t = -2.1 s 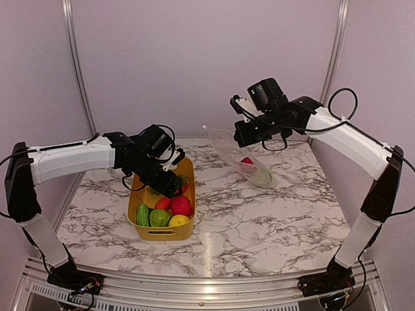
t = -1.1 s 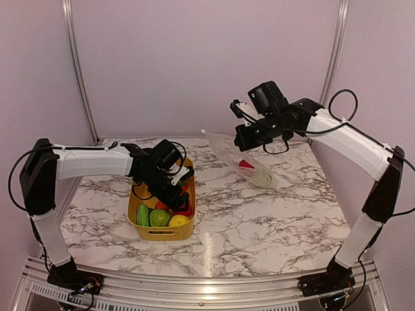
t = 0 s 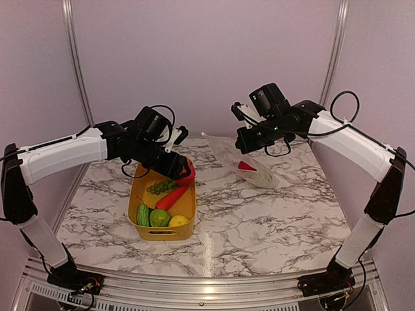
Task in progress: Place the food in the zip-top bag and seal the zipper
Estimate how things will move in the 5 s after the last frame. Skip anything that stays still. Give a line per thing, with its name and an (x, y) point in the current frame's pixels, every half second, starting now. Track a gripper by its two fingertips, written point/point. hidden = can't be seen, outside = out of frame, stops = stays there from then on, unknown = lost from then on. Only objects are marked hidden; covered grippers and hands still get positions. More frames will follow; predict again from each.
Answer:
red apple: (184, 173) (212, 139) (225, 130) (226, 139) (234, 154) (247, 171) stops
robot's left gripper: (174, 168)/(189, 174) (206, 124)/(219, 124) (219, 134)/(232, 131) (216, 139)/(229, 135) (216, 145)/(236, 142) (216, 135)/(241, 133) (181, 115)/(208, 114) (149, 156)/(175, 161) (146, 179)/(169, 187) (149, 198)/(171, 206) (149, 207)/(170, 213)
robot's right gripper: (237, 146)/(237, 146) (235, 144)/(235, 144) (237, 141)/(237, 141) (239, 136)/(239, 136) (239, 135)/(239, 135) (241, 134)/(241, 134) (243, 134)/(243, 134) (243, 135)/(243, 135) (242, 135)/(242, 135) (244, 140)/(244, 140) (246, 143)/(246, 143)

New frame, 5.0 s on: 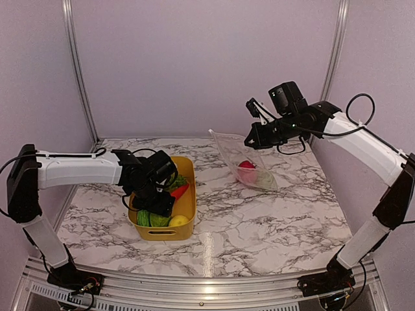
red apple: (247, 172) (247, 172) (247, 172) (248, 172) (246, 173) (245, 175) (243, 179) (241, 181) (230, 177) (217, 173) (230, 167)
green pear: (160, 218) (160, 218) (163, 211) (175, 181) (184, 140) (214, 119) (229, 130) (231, 156) (245, 182) (233, 179) (241, 173)
clear zip-top bag: (243, 160) (243, 160) (243, 160) (244, 159) (244, 160) (244, 161) (245, 163) (245, 165) (236, 158) (229, 149) (240, 144)
pale green cabbage: (263, 179) (263, 179) (263, 179) (264, 179) (263, 179) (262, 182) (260, 185) (259, 187) (245, 188) (230, 187) (240, 182)
small red fruit: (246, 167) (246, 167) (246, 167) (246, 167) (246, 168) (244, 170) (241, 174) (240, 177) (226, 174) (210, 171) (226, 163)
robot's left gripper: (149, 208)/(170, 213) (150, 213)/(169, 217) (150, 213)/(168, 217) (164, 175)/(183, 177) (171, 137)/(188, 133) (200, 115)/(212, 111) (217, 126)/(230, 125) (220, 131)/(240, 130) (214, 114)/(234, 112) (151, 143)/(173, 143) (140, 165)/(163, 168)
robot's right gripper: (246, 143)/(246, 143) (245, 144)/(245, 144) (246, 144)/(246, 144) (246, 141)/(246, 141) (245, 140)/(245, 140) (244, 138)/(244, 138) (244, 136)/(244, 136) (244, 135)/(244, 135) (240, 133)/(240, 133) (244, 116)/(244, 116) (256, 110)/(256, 110)

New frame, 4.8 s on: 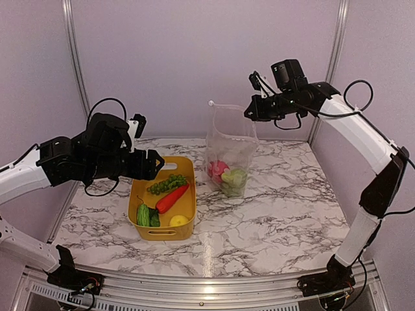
red apple: (219, 172) (246, 163) (280, 166) (269, 172) (269, 173) (269, 173) (269, 174) (267, 174) (261, 175) (247, 175) (231, 183)
green pear: (235, 178) (254, 170) (292, 172) (281, 181) (281, 182) (281, 182) (280, 182) (279, 182) (274, 182) (261, 183) (246, 189)
carrot with green leaves: (169, 201) (169, 201) (169, 201) (169, 201) (169, 201) (164, 193) (173, 156) (185, 145) (209, 122) (238, 100) (237, 114)
bumpy green cucumber: (143, 216) (143, 216) (143, 216) (143, 216) (143, 216) (140, 215) (151, 215) (163, 215) (167, 215) stops
clear zip-top bag: (231, 148) (253, 141) (280, 147) (262, 159) (261, 161) (261, 161) (259, 162) (258, 161) (255, 160) (247, 160) (239, 164)
pale green cabbage: (233, 187) (253, 179) (293, 178) (283, 185) (283, 186) (283, 186) (282, 186) (282, 186) (276, 186) (264, 188) (248, 196)
small red fruit: (213, 169) (244, 158) (279, 162) (274, 167) (274, 168) (274, 168) (274, 168) (273, 168) (266, 169) (249, 172) (226, 179)
robot's left gripper: (140, 159)/(164, 163) (138, 175)/(160, 178) (151, 195)/(169, 203) (156, 196)/(170, 203) (161, 200)/(171, 206) (159, 190)/(168, 194) (167, 155)/(176, 156) (184, 140)/(192, 139) (200, 117)/(207, 114) (234, 101)/(240, 98) (234, 117)/(241, 115)
robot's right gripper: (247, 114)/(247, 114) (266, 108)/(266, 108) (284, 117)/(284, 117) (257, 132)/(257, 132) (256, 136)/(256, 136) (255, 136)/(255, 136) (247, 140)/(247, 140) (249, 136)/(249, 136) (251, 135)/(251, 135) (249, 124)/(249, 124) (248, 121)/(248, 121)

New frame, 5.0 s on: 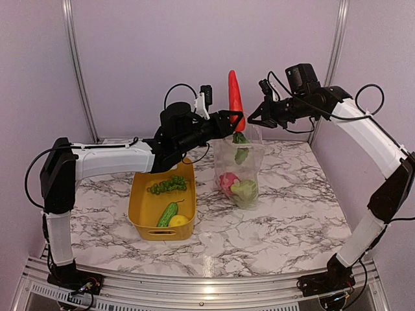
red apple: (230, 183) (238, 183) (274, 154) (277, 170) (272, 172) (270, 171) (269, 171) (268, 172) (268, 172) (268, 172) (263, 173)
green pear: (244, 189) (254, 188) (285, 158) (289, 179) (285, 180) (282, 181) (281, 181) (281, 181) (281, 182) (280, 182) (275, 184)
carrot with green leaves: (237, 115) (239, 160) (272, 131) (255, 172) (251, 174) (251, 174) (251, 174) (250, 174) (250, 175) (249, 176) (244, 175)
bumpy green cucumber: (167, 215) (167, 215) (167, 215) (167, 215) (167, 215) (167, 215) (167, 215) (167, 215) (167, 215) (168, 210) (177, 167)
clear zip-top bag: (238, 164) (245, 164) (276, 131) (266, 165) (263, 164) (261, 163) (261, 163) (261, 163) (261, 165) (259, 164) (254, 163)
pale green cabbage: (246, 196) (255, 193) (287, 161) (284, 183) (279, 184) (278, 184) (277, 184) (277, 185) (277, 186) (276, 186) (271, 187)
small red fruit: (224, 180) hidden hidden (280, 165) (276, 165) (274, 166) (273, 166) (272, 167) (272, 167) (272, 167) (267, 169)
robot's left gripper: (233, 117)/(241, 115) (221, 104)/(241, 100) (175, 116)/(197, 113) (152, 151)/(176, 144) (159, 161)/(184, 158) (134, 142)/(156, 139) (157, 178)/(172, 181) (164, 199)/(178, 202) (166, 207)/(178, 210) (168, 204)/(175, 206) (173, 155)/(181, 156)
robot's right gripper: (248, 121)/(248, 121) (251, 121)/(251, 121) (284, 101)/(284, 101) (255, 142)/(255, 142) (252, 139)/(252, 139) (255, 135)/(255, 135) (255, 136)/(255, 136) (254, 136)/(254, 136) (254, 138)/(254, 138) (254, 139)/(254, 139) (254, 131)/(254, 131)

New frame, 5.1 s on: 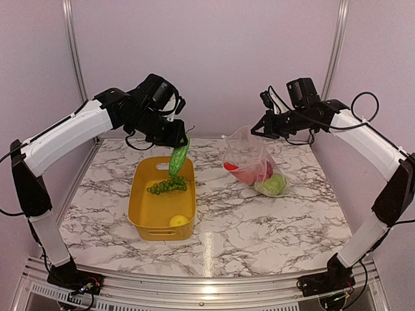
red apple: (261, 173) (258, 174) (247, 177) (235, 181) (233, 181) hidden hidden hidden hidden (254, 154) (253, 175)
green pear: (274, 184) (270, 185) (260, 190) (248, 193) (249, 191) (256, 192) (257, 190) (264, 176) (271, 162) (274, 160) (269, 177)
carrot with green leaves: (243, 174) (237, 176) (228, 176) (221, 174) (221, 176) (224, 180) (225, 179) (241, 168) (257, 156) (264, 157) (255, 179)
bumpy green cucumber: (179, 155) (203, 105) (224, 125) (235, 141) (237, 175) (239, 181) (240, 179) (250, 164) (260, 148) (263, 145) (253, 163)
clear zip-top bag: (253, 163) (248, 165) (239, 167) (236, 165) (236, 164) (238, 167) (239, 165) (248, 152) (256, 139) (259, 139) (251, 161)
pale green cabbage: (270, 187) (266, 189) (256, 193) (246, 196) (246, 196) (251, 196) (252, 194) (261, 180) (270, 166) (275, 163) (271, 180)
small red fruit: (266, 169) (263, 170) (252, 174) (239, 179) hidden hidden hidden hidden hidden (250, 144) hidden
robot's left gripper: (178, 143)/(186, 143) (199, 92)/(206, 92) (220, 113)/(227, 113) (230, 121)/(236, 121) (218, 108)/(238, 109) (197, 143)/(211, 141) (206, 155)/(209, 155) (233, 119)/(234, 119) (226, 125)/(226, 125) (215, 135)/(235, 131) (153, 134)/(179, 133)
robot's right gripper: (252, 132)/(252, 132) (245, 134)/(245, 134) (242, 131)/(242, 131) (244, 120)/(244, 120) (244, 122)/(244, 122) (240, 130)/(240, 130) (237, 130)/(237, 130) (250, 96)/(250, 96) (253, 114)/(253, 114) (256, 121)/(256, 121) (246, 135)/(246, 135)

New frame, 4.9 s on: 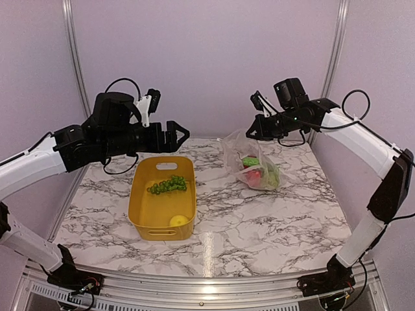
red apple: (254, 175) (250, 176) (250, 176) (250, 176) (250, 176) (250, 176) (250, 176) (250, 176) (250, 176) (245, 177) (234, 179)
green pear: (270, 176) (268, 178) (268, 179) (268, 179) (268, 179) (268, 180) (268, 180) (268, 180) (268, 179) (263, 182) (252, 188)
carrot with green leaves: (255, 179) (252, 180) (252, 180) (252, 181) (252, 182) (252, 183) (252, 183) (252, 183) (252, 182) (246, 182) (235, 182)
bumpy green cucumber: (254, 163) (252, 163) (252, 164) (252, 165) (252, 166) (252, 167) (252, 167) (252, 166) (252, 166) (249, 167) (241, 172)
yellow lemon: (179, 223) (179, 223) (179, 223) (179, 223) (179, 223) (179, 223) (179, 222) (177, 218) (176, 190) (201, 134) (218, 114)
clear zip-top bag: (252, 161) (248, 161) (248, 162) (248, 163) (248, 164) (248, 165) (248, 165) (248, 165) (248, 165) (244, 164) (236, 165)
pale green cabbage: (272, 180) (270, 181) (270, 182) (269, 183) (269, 184) (268, 185) (268, 185) (268, 185) (268, 184) (264, 186) (250, 193)
small red fruit: hidden hidden hidden hidden (248, 163) (248, 163) (248, 163) (248, 163) (248, 163) (244, 166) (228, 179)
robot's left gripper: (163, 136)/(189, 135) (141, 160)/(168, 166) (152, 183)/(174, 191) (160, 199)/(180, 204) (161, 211)/(182, 215) (166, 219)/(187, 223) (168, 222)/(187, 226) (168, 215)/(185, 219) (166, 186)/(182, 190) (191, 133)/(207, 130) (206, 116)/(220, 110)
robot's right gripper: (247, 135)/(247, 135) (244, 133)/(244, 133) (244, 134)/(244, 134) (244, 139)/(244, 139) (244, 140)/(244, 140) (244, 141)/(244, 141) (244, 141)/(244, 141) (244, 142)/(244, 142) (244, 140)/(244, 140) (242, 136)/(242, 136) (239, 130)/(239, 130)

